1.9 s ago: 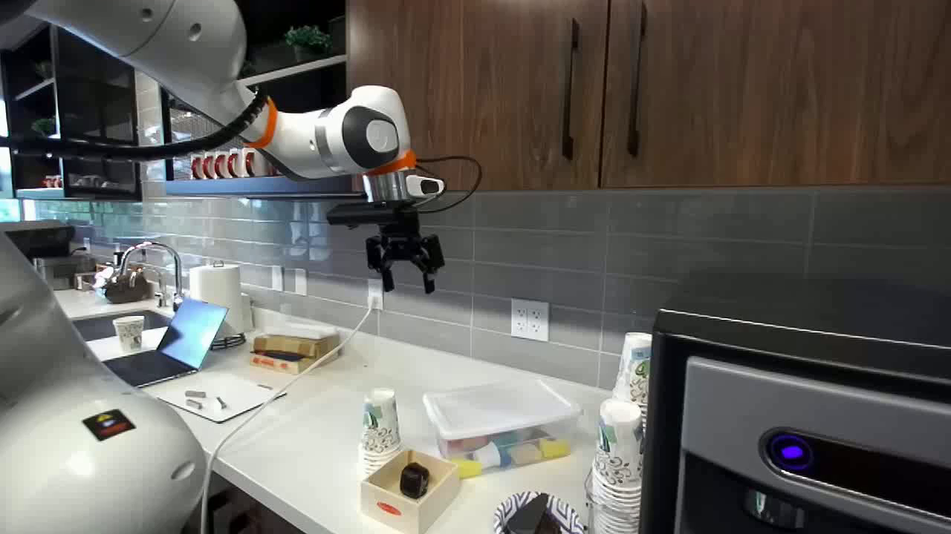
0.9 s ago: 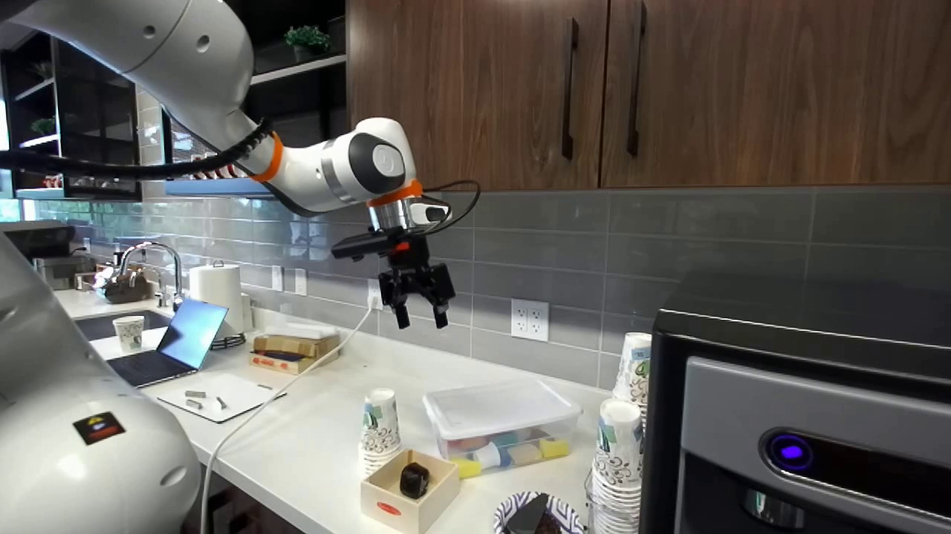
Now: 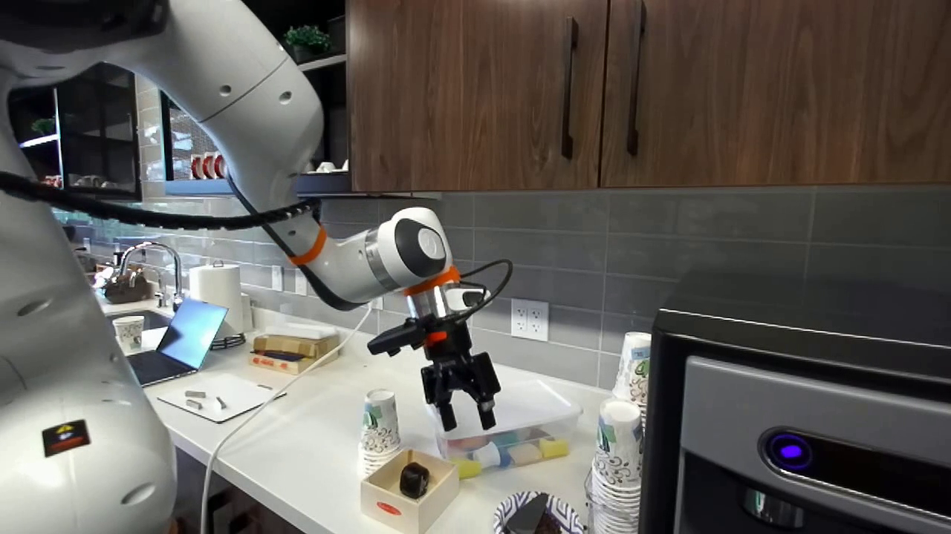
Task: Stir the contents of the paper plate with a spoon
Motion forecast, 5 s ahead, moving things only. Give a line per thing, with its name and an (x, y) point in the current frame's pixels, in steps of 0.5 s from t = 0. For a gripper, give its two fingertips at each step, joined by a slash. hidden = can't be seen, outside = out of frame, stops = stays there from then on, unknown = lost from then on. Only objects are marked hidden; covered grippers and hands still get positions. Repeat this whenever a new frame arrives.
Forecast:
black serving spoon: (507, 531) (507, 531) (507, 531) (507, 531) (507, 531) (512, 532) (515, 528) (505, 504) (482, 473) (470, 474) (477, 482)
gripper: (490, 425)/(453, 428) (498, 486)/(457, 487) (508, 526)/(465, 528) outside outside outside outside outside (471, 496)/(470, 496) (447, 498)/(446, 497) (447, 506)/(445, 504)

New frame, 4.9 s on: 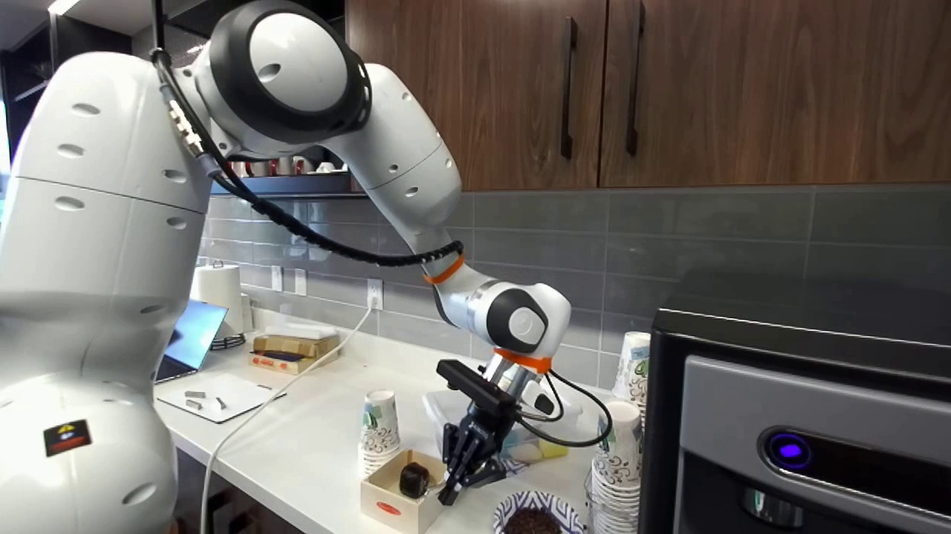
black serving spoon: (475, 479) (488, 500) (497, 508) (497, 506) (489, 503) (476, 502) (474, 496) (474, 489) (471, 491) (458, 492) (438, 482)
patterned paper plate with dark contents: (536, 524) (536, 524) (536, 524) (538, 522) (535, 520) (525, 518) (521, 517) (518, 515) (515, 511) (505, 507) (484, 506)
gripper: (446, 503)/(445, 502) (454, 522)/(452, 520) (464, 526)/(463, 524) (458, 520)/(457, 518) (449, 513)/(449, 512) (437, 513)/(436, 511) (433, 521)/(432, 520) (444, 509)/(443, 508) (438, 508)/(437, 507) (426, 510)/(426, 509) (408, 497)/(407, 496)

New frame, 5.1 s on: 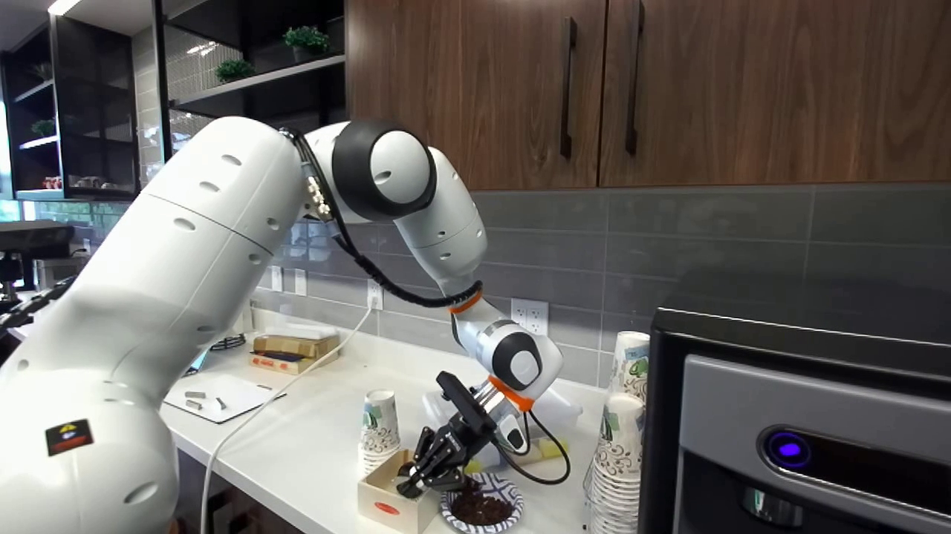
black serving spoon: (435, 481) (426, 478) (434, 485) (446, 494) (454, 494) (442, 486) (436, 484) (442, 493) (455, 501) (467, 499) (459, 488)
gripper: (405, 496)/(404, 494) (393, 490)/(392, 489) (399, 497)/(399, 496) (412, 508)/(411, 506) (424, 510)/(423, 509) (413, 502)/(412, 500) (402, 499)/(401, 497) (406, 506)/(405, 504) (419, 515)/(418, 513) (442, 522)/(440, 521) (430, 510)/(429, 509)

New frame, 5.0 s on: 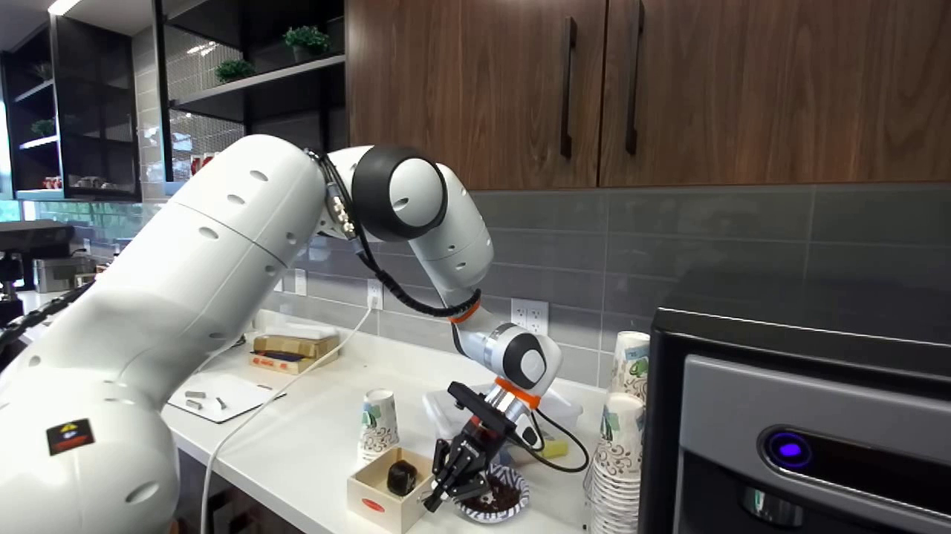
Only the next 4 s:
black serving spoon: (459, 488) (447, 496) (447, 503) (455, 500) (457, 502) (452, 512) (449, 524) stops
patterned paper plate with dark contents: (490, 495) (478, 499) (474, 510) stops
gripper: (430, 510)/(429, 509) (417, 513)/(416, 512) (416, 518)/(415, 517) (430, 514)/(429, 513) (425, 507)/(424, 505) (421, 512)/(420, 511) outside/(411, 528) outside/(412, 526) outside/(416, 523)

